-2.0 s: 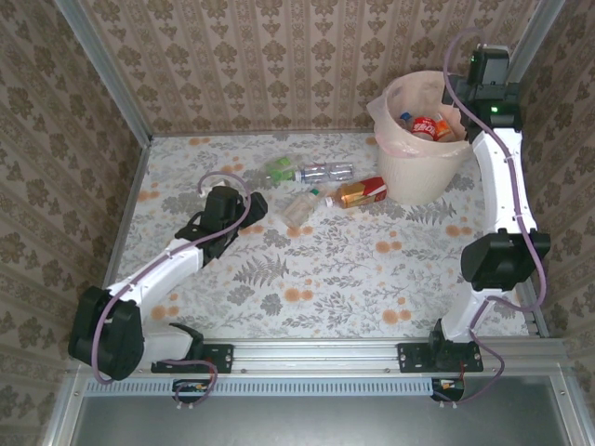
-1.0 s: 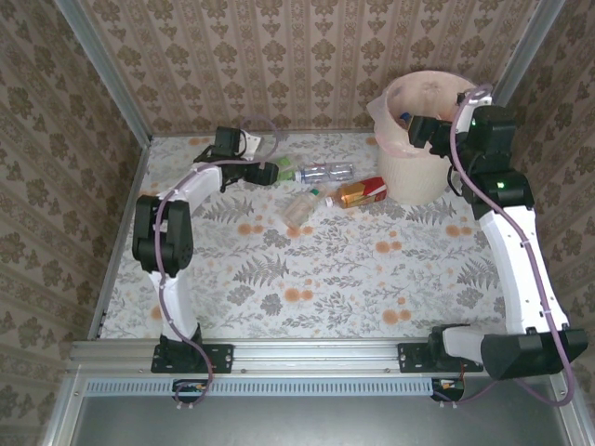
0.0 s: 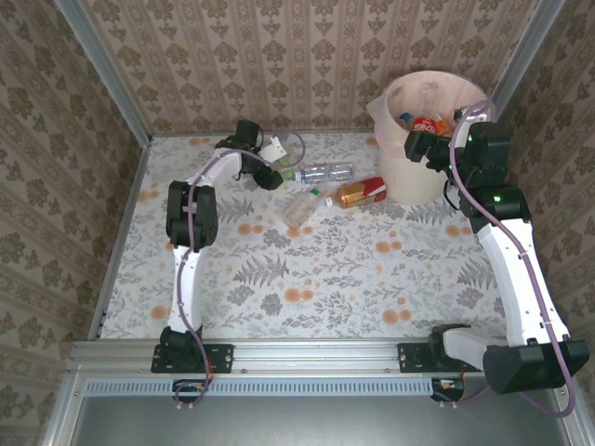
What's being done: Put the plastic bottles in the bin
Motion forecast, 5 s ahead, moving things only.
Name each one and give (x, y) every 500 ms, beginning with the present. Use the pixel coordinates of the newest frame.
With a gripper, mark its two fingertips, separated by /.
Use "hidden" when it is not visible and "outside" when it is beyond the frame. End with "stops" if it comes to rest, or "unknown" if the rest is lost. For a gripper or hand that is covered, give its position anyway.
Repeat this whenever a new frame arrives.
green-label bottle: (280, 169) (267, 166) (315, 159) (337, 163) (350, 155) (387, 130) (439, 112) (452, 126) stops
robot's left gripper: (267, 166)/(278, 182) (256, 171)/(266, 180) (289, 156)/(303, 167) (321, 170)/(335, 183) (325, 171)/(339, 184) (291, 164)/(324, 182) (219, 186)/(255, 183) (213, 192)/(248, 185) (222, 199)/(255, 193) (227, 201)/(259, 194) (228, 202)/(260, 195)
robot's right gripper: (415, 135)/(452, 142) (411, 137)/(446, 145) (375, 142)/(394, 153) (348, 150)/(365, 159) (343, 151)/(352, 156) (390, 104)/(405, 109) (452, 79)/(476, 84) (451, 89)/(487, 95) (436, 100)/(478, 105) (384, 126)/(421, 114) (341, 178)/(362, 148)

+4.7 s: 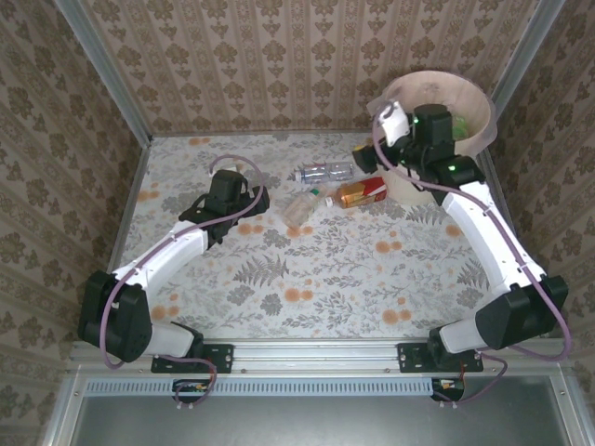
amber bottle with red label: (359, 193) (359, 193) (359, 193) (359, 196) (362, 202) (368, 161) (400, 110) (449, 83) (460, 109) (456, 122) (456, 122)
robot's left gripper: (228, 201)/(260, 194) (228, 205)/(260, 198) (230, 206)/(261, 200) (232, 208)/(264, 201) (232, 207)/(263, 200) (234, 202)/(264, 195) (234, 202)/(264, 193) (241, 198)/(270, 191) (251, 196)/(280, 192) (251, 196)/(280, 192) (270, 198)/(300, 202)
robot's right gripper: (358, 148)/(389, 126) (340, 201)/(354, 171) (347, 211)/(353, 181) (352, 214)/(353, 186) (352, 214)/(355, 195) (346, 167)/(360, 149) (386, 105)/(410, 97) (454, 61)/(482, 63) (455, 87)/(481, 92) (457, 90)/(496, 98) (454, 94)/(496, 103)

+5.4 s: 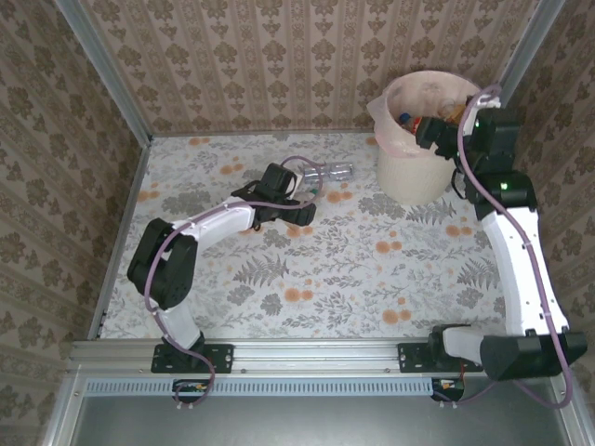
clear bottle with green cap: (301, 207) (303, 206) (303, 205) (308, 184) (327, 178) (343, 185) (347, 188) (366, 170) (396, 140) (425, 110) (420, 111)
robot's left gripper: (280, 201)/(308, 211) (286, 208)/(311, 220) (291, 216)/(305, 224) (292, 203)/(307, 211) (316, 187)/(330, 197) (332, 195)/(345, 207) (333, 193)/(346, 206) (319, 179)/(344, 200) (282, 171)/(313, 183) (267, 172)/(299, 179) (261, 175)/(293, 180)
robot's right gripper: (429, 122)/(468, 132) (414, 154)/(447, 165) (415, 159)/(447, 170) (399, 159)/(428, 167) (355, 159)/(375, 166) (345, 152)/(364, 158) (351, 157)/(360, 160) (366, 132)/(377, 135) (412, 77)/(426, 80) (442, 67)/(457, 70) (416, 76)/(447, 81)

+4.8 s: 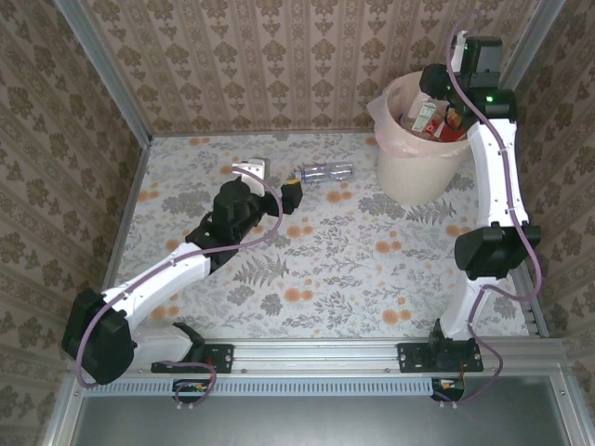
clear bottle with green cap: (423, 110) (415, 113) (409, 116) hidden hidden (406, 115) stops
robot's left gripper: (263, 176)/(296, 181) (260, 175)/(293, 180) (260, 177)/(292, 181) (258, 183)/(290, 185) (267, 173)/(299, 178) (279, 165)/(307, 176) (296, 166)/(316, 183) (307, 160)/(321, 178) (319, 174)/(326, 190) (314, 176)/(320, 188) (305, 179)/(315, 188)
robot's right gripper: (429, 75)/(444, 78) (417, 82)/(453, 88) (385, 106)/(415, 113) (386, 109)/(417, 114) (400, 125)/(434, 129) (394, 163)/(421, 169) (392, 183)/(415, 195) (394, 179)/(419, 192) (395, 180)/(421, 192) (395, 182)/(421, 192) (388, 181)/(413, 190)

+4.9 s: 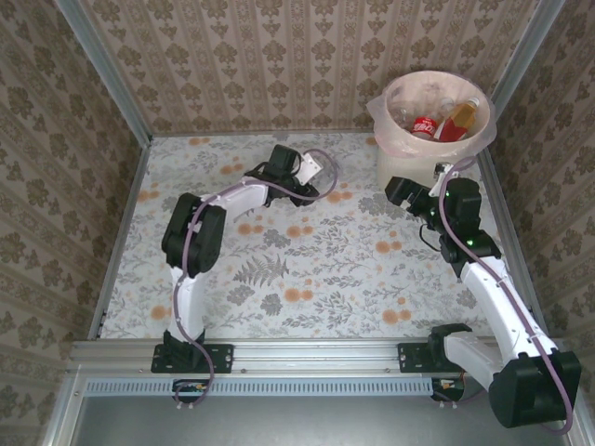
amber bottle with red label: (457, 121) (457, 121) (457, 121) (457, 121) (457, 121) (457, 121) hidden (457, 121) (457, 121) (457, 121) (443, 126)
clear bottle with green cap: (406, 115) (406, 115) (406, 115) (406, 115) (406, 115) (406, 115) hidden (406, 115) (405, 116) (404, 118) (395, 122)
clear bluish water bottle: (313, 173) (318, 159) (327, 170) (333, 175) (338, 176) (355, 147) (402, 94) (425, 92) (423, 111) (428, 121) (406, 119)
robot's left gripper: (305, 184)/(315, 193) (307, 170)/(319, 176) (320, 183)/(328, 188) (330, 191)/(336, 196) (331, 190)/(338, 196) (314, 174)/(332, 185) (269, 166)/(299, 175) (256, 171)/(289, 178) (252, 173)/(285, 178) (255, 177)/(287, 182) (256, 179)/(288, 184)
robot's right gripper: (391, 181)/(416, 191) (373, 181)/(397, 186) (351, 167)/(370, 171) (332, 160)/(349, 164) (333, 164)/(343, 167) (343, 140)/(354, 140) (403, 62)/(419, 63) (423, 73)/(439, 74) (407, 102)/(435, 104) (439, 89)/(463, 94) (412, 90)/(431, 93)

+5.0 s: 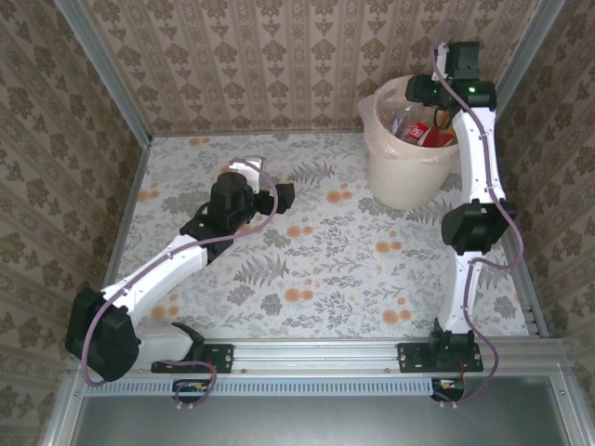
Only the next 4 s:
robot's left gripper: (256, 179)/(288, 184) (257, 180)/(289, 184) (256, 182)/(288, 185) (250, 180)/(282, 182) (197, 185)/(232, 178) (143, 223)/(179, 209) (169, 219)/(201, 214) (173, 216)/(205, 212) (172, 216)/(205, 212)
robot's right gripper: (412, 90)/(431, 93) (425, 82)/(449, 87) (413, 100)/(420, 101) (426, 105)/(439, 106) (438, 144)/(470, 149) (449, 199)/(483, 217) (426, 211)/(459, 220) (407, 205)/(439, 209) (401, 200)/(433, 201)

